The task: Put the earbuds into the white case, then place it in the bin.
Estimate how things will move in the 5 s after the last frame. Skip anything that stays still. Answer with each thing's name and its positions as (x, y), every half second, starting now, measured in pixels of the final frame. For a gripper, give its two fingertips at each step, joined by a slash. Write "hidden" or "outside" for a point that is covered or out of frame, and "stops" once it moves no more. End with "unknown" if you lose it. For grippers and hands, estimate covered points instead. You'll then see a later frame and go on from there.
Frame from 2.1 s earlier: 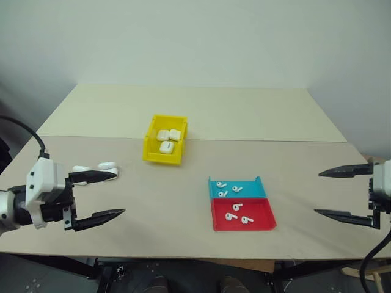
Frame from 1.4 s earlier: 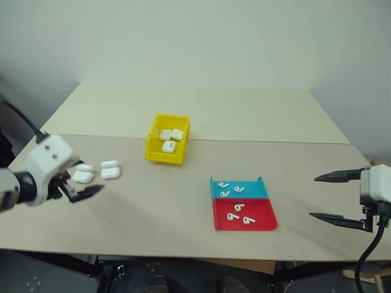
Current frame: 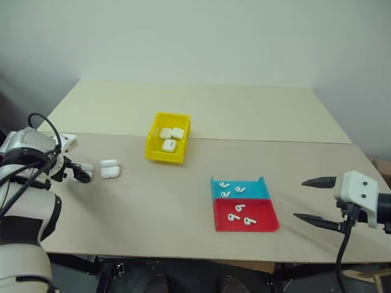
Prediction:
white earbud charging case: (82, 174) (82, 174) (82, 174) (82, 174) (111, 172) (160, 170) (177, 190) (181, 193) stops
left gripper: (71, 167)/(90, 180) (71, 173)/(95, 178) (72, 174)/(94, 179) (73, 175)/(93, 180) (103, 170)/(121, 182) (156, 162)/(172, 184) (173, 180)/(187, 204) (179, 183)/(192, 208) stops
right gripper: (301, 184)/(293, 214) (303, 184)/(294, 213) (304, 184)/(295, 213) (305, 184)/(296, 213) (291, 186)/(288, 218) (268, 189)/(276, 224) (252, 197)/(254, 222) (248, 206)/(249, 229) (246, 210)/(247, 228) (246, 214)/(247, 226) (246, 216)/(246, 225)

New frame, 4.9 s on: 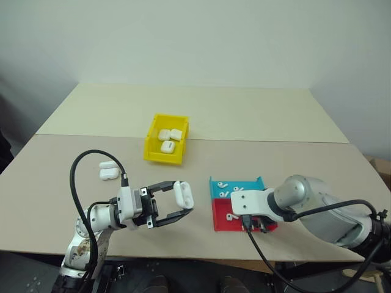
white earbud charging case: (183, 195) (184, 193) (184, 191) (189, 177) (199, 153) (206, 152) (209, 155) (207, 162) (186, 186) (173, 208) (176, 211)
white earbud: hidden hidden hidden hidden (261, 120) (251, 110) (228, 130) (211, 148) (190, 176) (176, 200) (178, 203)
left gripper: (181, 184)/(194, 209) (182, 182)/(194, 207) (182, 180)/(194, 205) (187, 167)/(201, 192) (196, 145)/(215, 173) (203, 143)/(222, 173) (205, 146)/(224, 176) (203, 153)/(221, 183) (184, 176)/(198, 204) (172, 197)/(182, 224) (174, 200)/(186, 226)
right gripper: (246, 215)/(246, 225) (246, 216)/(246, 224) (246, 217)/(246, 224) (253, 180)/(251, 188) (260, 112)/(255, 124) (248, 102)/(244, 115) (225, 122)/(222, 136) (214, 137)/(212, 151) (229, 147)/(229, 160) (239, 169)/(243, 181) (235, 179)/(243, 189)

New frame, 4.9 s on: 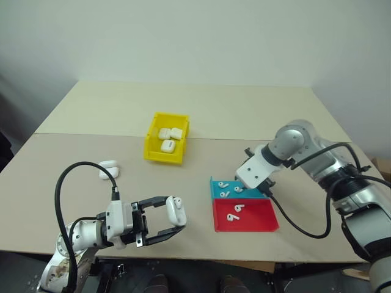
white earbud charging case: (176, 211) (176, 211) (178, 211) (178, 211) (178, 210) (179, 210) (175, 217) (174, 219) stops
white earbud: (178, 203) (178, 202) (179, 202) (180, 202) (180, 202) (181, 201) (177, 209) (176, 211) stops
white earbud: (238, 189) (238, 189) hidden hidden hidden hidden hidden (290, 139) stops
left gripper: (174, 200)/(186, 226) (175, 199)/(186, 225) (176, 199)/(187, 225) (176, 199)/(187, 225) (176, 198)/(187, 225) (177, 198)/(188, 224) (174, 205)/(183, 231) (173, 207)/(181, 233) stops
right gripper: (235, 178)/(243, 189) (234, 183)/(242, 192) (234, 185)/(240, 193) (234, 186)/(240, 193) (234, 187)/(239, 192) (235, 187)/(238, 192) (223, 181)/(227, 187) (219, 182)/(222, 191) (218, 182)/(221, 189) stops

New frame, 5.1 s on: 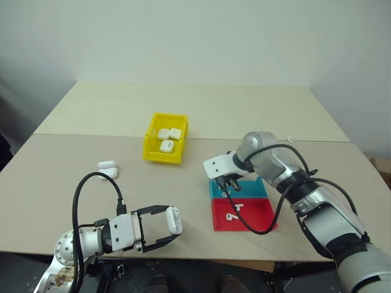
white earbud charging case: (174, 220) (183, 199) (207, 164) (225, 149) (226, 151) (226, 152) (225, 153) (224, 157) (237, 162) (233, 160) (213, 142)
white earbud: (176, 212) (185, 191) (208, 155) (227, 139) (228, 142) (228, 143) (228, 144) (226, 149) hidden hidden hidden
white earbud: hidden hidden (248, 130) (249, 134) (242, 147) (238, 152) (233, 158) (230, 164) (242, 168) hidden hidden
left gripper: (173, 208)/(181, 234) (181, 188)/(192, 214) (202, 154)/(220, 181) (220, 139)/(240, 168) (221, 142)/(241, 171) (222, 143)/(241, 172) (221, 144)/(239, 174) (221, 148)/(237, 176) (231, 151)/(246, 177) (229, 152)/(240, 176) (209, 132)/(222, 154)
right gripper: (219, 183)/(221, 188) (231, 158)/(231, 165) (248, 124)/(245, 135) (248, 126)/(245, 139) (241, 139)/(238, 151) (237, 144)/(233, 157) (233, 147)/(229, 167) (253, 129)/(249, 148) (219, 153)/(218, 156) (226, 154)/(225, 157) (245, 128)/(245, 130)

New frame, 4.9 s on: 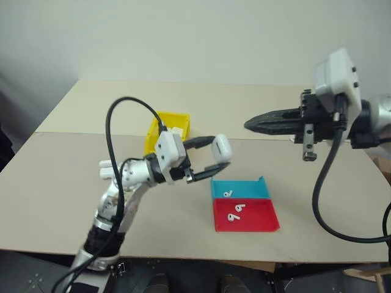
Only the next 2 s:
white earbud charging case: (222, 149) (180, 112) (177, 134) (176, 143) (176, 144)
left gripper: (219, 139)/(230, 163) (172, 107)/(187, 119) (166, 109)/(191, 123) (146, 136)/(165, 156) (125, 156)/(137, 181)
right gripper: (244, 125)/(244, 127) (245, 140)/(245, 142) (248, 152)/(248, 154) (283, 182)/(283, 184) (316, 202)/(316, 204)

